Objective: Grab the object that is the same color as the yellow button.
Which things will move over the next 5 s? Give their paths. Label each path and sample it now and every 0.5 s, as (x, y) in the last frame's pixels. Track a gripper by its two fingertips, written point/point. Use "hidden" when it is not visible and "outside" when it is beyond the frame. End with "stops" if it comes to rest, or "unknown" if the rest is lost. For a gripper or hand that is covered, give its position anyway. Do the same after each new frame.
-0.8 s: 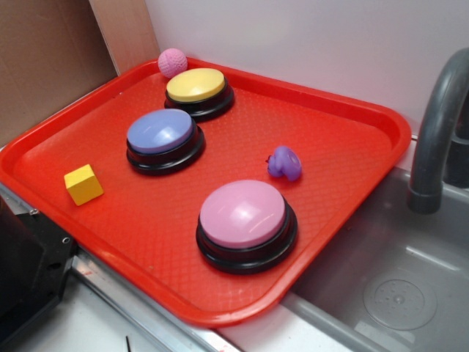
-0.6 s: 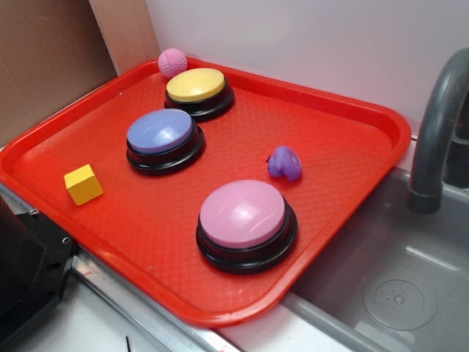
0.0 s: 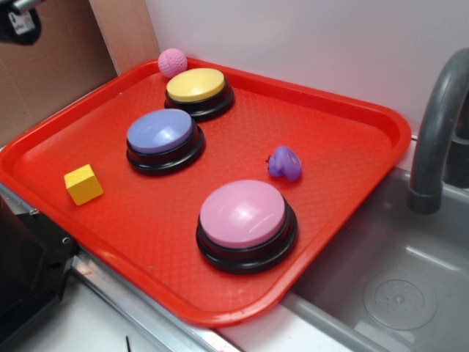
yellow wedge block: (84, 185) (84, 185) (84, 185) (84, 185) (87, 184) (93, 181) (92, 178) (91, 177) (91, 177) (94, 180) (95, 180)
robot's right gripper: outside/(32, 40) (1, 79)/(63, 80) (10, 128)/(75, 113) (39, 167)/(98, 149) (68, 189)/(125, 173) (74, 199)/(129, 187) (73, 183)/(102, 176) (27, 162)/(82, 138) (32, 175)/(89, 150) (60, 180)/(113, 152) (64, 184)/(117, 156)

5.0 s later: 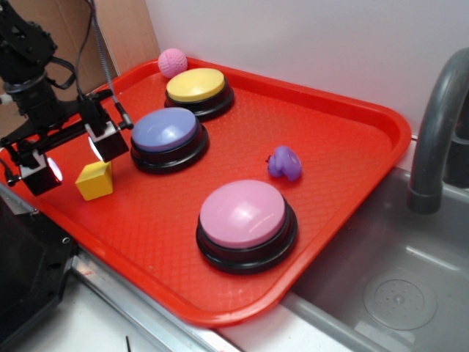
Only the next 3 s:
yellow wedge block: (95, 180) (95, 180) (95, 180) (95, 180) (93, 181) (90, 181) (80, 163)
robot's right gripper: (64, 184)/(117, 156) (70, 183)/(128, 168) (69, 181)/(127, 169) (60, 182)/(118, 171) (63, 187)/(120, 177) (72, 189)/(115, 182) (71, 172)/(111, 166)

